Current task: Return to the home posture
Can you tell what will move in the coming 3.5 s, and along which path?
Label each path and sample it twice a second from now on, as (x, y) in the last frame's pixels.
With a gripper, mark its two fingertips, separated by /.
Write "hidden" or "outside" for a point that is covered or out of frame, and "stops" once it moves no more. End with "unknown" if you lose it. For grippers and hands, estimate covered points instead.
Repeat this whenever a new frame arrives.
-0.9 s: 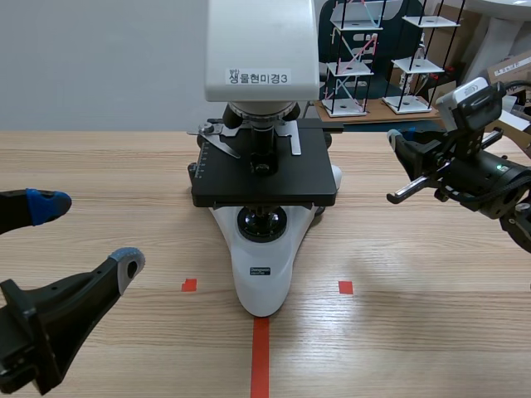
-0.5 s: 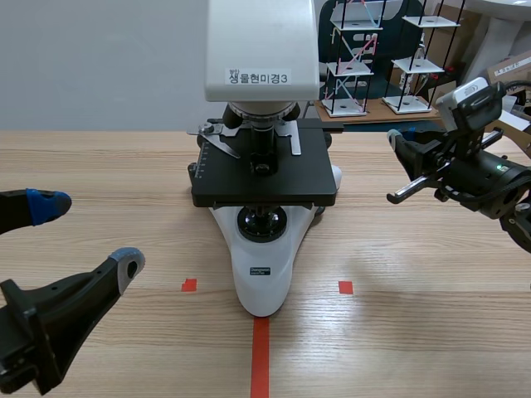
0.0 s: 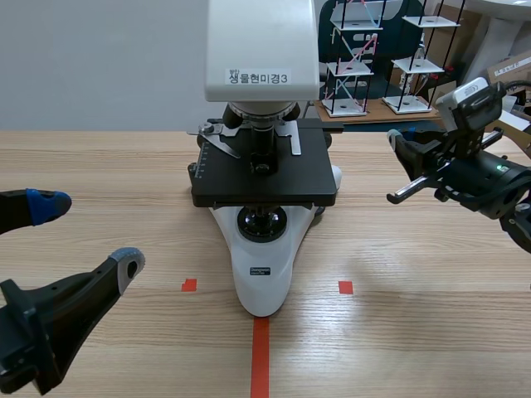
robot's right gripper: (397, 131)/(397, 131) (373, 229)/(419, 190) (428, 255)/(491, 185) (459, 246)/(527, 179) (459, 242)/(528, 174) stops

